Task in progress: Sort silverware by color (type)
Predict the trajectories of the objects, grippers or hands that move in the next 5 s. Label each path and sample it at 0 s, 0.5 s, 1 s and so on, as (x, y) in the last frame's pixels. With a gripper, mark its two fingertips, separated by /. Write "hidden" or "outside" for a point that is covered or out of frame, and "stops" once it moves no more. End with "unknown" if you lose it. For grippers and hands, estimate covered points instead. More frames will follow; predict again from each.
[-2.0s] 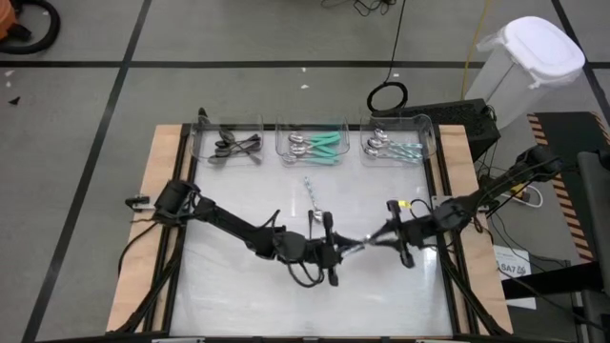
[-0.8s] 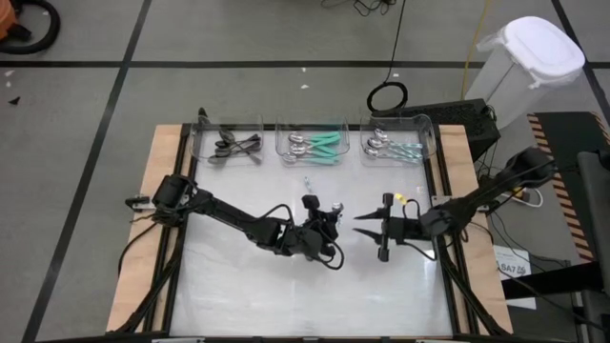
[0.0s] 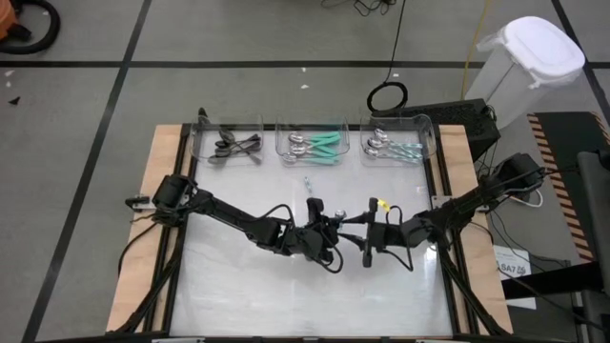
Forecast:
spoon with white and teal patterned handle: (340, 222) (340, 226) (358, 252) (363, 257) (366, 257) (367, 260) (366, 260) (362, 257) (353, 240) (343, 223) (341, 214)
robot's left gripper: (343, 219)/(343, 220) (343, 218)/(344, 223) (342, 232)/(344, 245) (355, 247)/(353, 261) (361, 249)/(359, 262) (368, 251)/(365, 264) (371, 257)/(368, 265) (364, 255)/(364, 256) (353, 225)/(353, 226) (338, 212)/(338, 213) (337, 210)/(338, 211)
robot's right gripper: (337, 232)/(339, 221) (338, 232)/(338, 230) (360, 259)/(359, 257) (367, 270)/(366, 269) (370, 271)/(369, 270) (373, 275)/(372, 274) (374, 275)/(373, 274) (370, 270)/(368, 267) (361, 247)/(358, 236) (360, 227)/(360, 216) (360, 222)/(362, 211)

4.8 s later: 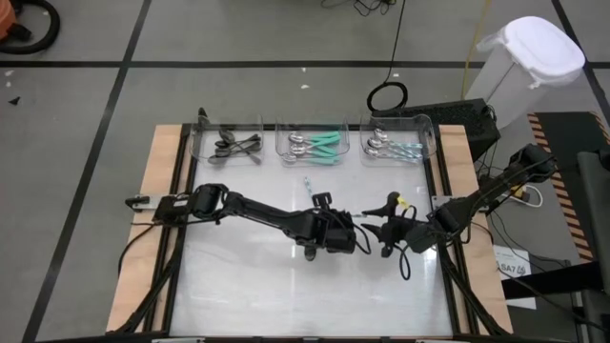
spoon with white and teal patterned handle: (341, 216) (340, 212) (338, 212) (340, 212) (342, 214) (345, 216) (348, 218) (348, 218) (350, 217) (356, 203) (366, 180)
robot's left gripper: (337, 213)/(338, 213) (337, 207)/(337, 207) (335, 215)/(335, 215) (335, 219)/(335, 219) (336, 212)/(336, 213) (340, 211)/(340, 211) (339, 210)/(339, 210) (339, 210)/(339, 210) (338, 208)/(339, 212) (334, 205)/(337, 216) (328, 201)/(332, 211)
robot's right gripper: (361, 224)/(362, 213) (359, 217)/(362, 206) (362, 220)/(362, 212) (355, 220)/(355, 214) (356, 221)/(358, 212) (357, 221)/(358, 211) (356, 223)/(357, 218) (356, 222)/(357, 219) (357, 222)/(357, 220) (369, 208)/(369, 205) (379, 189)/(380, 186)

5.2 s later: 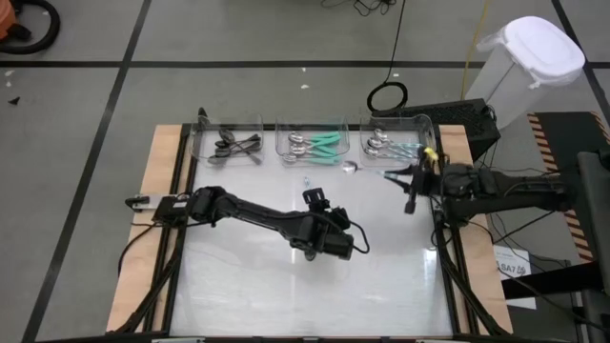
spoon with white and teal patterned handle: (370, 171) (386, 150) (391, 145) (393, 145) (393, 146) (392, 147) (392, 149) (391, 155) stops
robot's left gripper: (328, 200)/(332, 210) (328, 206)/(331, 217) (329, 206)/(332, 217) (332, 212)/(334, 223) (331, 223)/(334, 234) (332, 223)/(334, 235) (332, 223)/(334, 235) (332, 224)/(334, 236) (332, 224)/(334, 236) (331, 220)/(334, 231) (325, 218)/(329, 229)
robot's right gripper: (383, 178)/(384, 175) (401, 155)/(402, 153) (397, 146)/(398, 143) (400, 140)/(401, 138) (395, 141)/(396, 139) (391, 145)/(392, 143) (391, 148)/(392, 145) (395, 147)/(397, 142) (394, 145)/(398, 139) (383, 167)/(385, 159) (369, 198)/(368, 188)

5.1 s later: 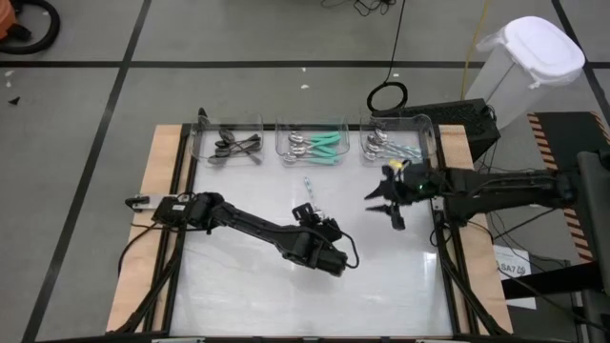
black spoon: hidden (310, 235) (310, 235) (310, 235) (310, 235) (311, 235) (314, 237) (325, 249) (326, 251) (329, 254) (332, 257)
robot's left gripper: (321, 218)/(326, 228) (307, 226)/(313, 235) (308, 229)/(315, 235) (306, 230)/(313, 234) (305, 231)/(312, 235) (303, 235)/(305, 237) (301, 236)/(301, 236) (320, 248)/(320, 248) (322, 251)/(323, 252) (327, 257)/(327, 257) (329, 261)/(329, 261)
robot's right gripper: (366, 206)/(365, 197) (357, 230)/(356, 221) (351, 244)/(348, 235) (351, 244)/(348, 235) (350, 244)/(348, 235) (351, 244)/(348, 235) (350, 244)/(348, 235) (349, 245)/(347, 236) (348, 242)/(346, 233) (349, 251)/(347, 245) (348, 251)/(346, 247)

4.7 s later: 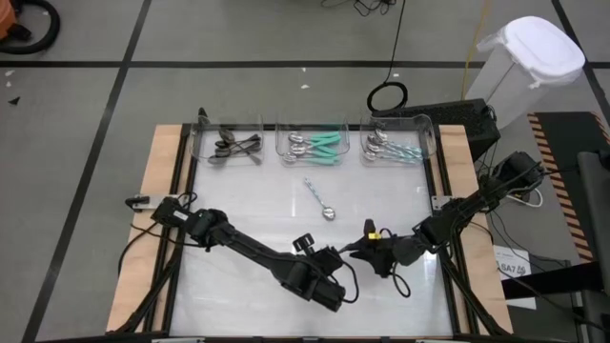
black spoon: (331, 255) (333, 258) (331, 252) (326, 238) (322, 232) (321, 235) (321, 237) stops
robot's left gripper: (327, 257)/(327, 257) (329, 260)/(329, 261) (330, 256)/(332, 258) (328, 238)/(331, 245) (325, 245)/(327, 252) (326, 242)/(327, 252) (317, 232)/(319, 242) (316, 233)/(317, 238) (315, 234)/(315, 235) (315, 228)/(316, 233) (314, 233)/(314, 234)
robot's right gripper: (349, 255)/(347, 249) (348, 252)/(347, 250) (348, 251)/(347, 251) (344, 232)/(344, 232) (342, 234)/(342, 234) (342, 237)/(342, 237) stops

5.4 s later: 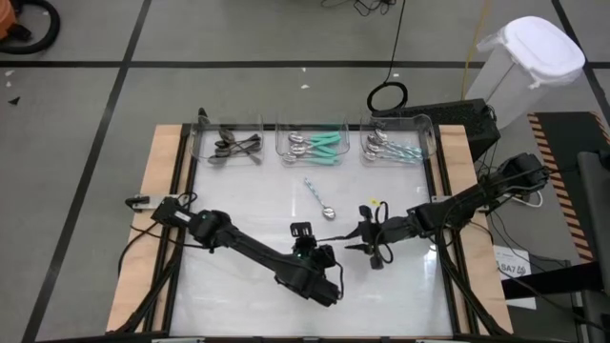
black spoon: (319, 241) (316, 257) (319, 269) (326, 263) (328, 263) (332, 265) (335, 265) (336, 261) stops
robot's left gripper: (312, 234)/(312, 235) (305, 255)/(305, 255) (316, 271)/(316, 271) (322, 264)/(322, 264) (322, 263)/(322, 263) (326, 273)/(326, 273) (326, 268)/(326, 268) (327, 267)/(327, 267) (332, 268)/(332, 268) stops
robot's right gripper: (344, 247)/(343, 240) (353, 267)/(349, 258) (362, 279)/(359, 274) (359, 273)/(357, 265) (357, 275)/(354, 266) (362, 276)/(360, 272) (365, 274)/(363, 273) (362, 264)/(361, 266) (360, 262)/(359, 264) (359, 262)/(359, 263) (357, 259)/(357, 259)

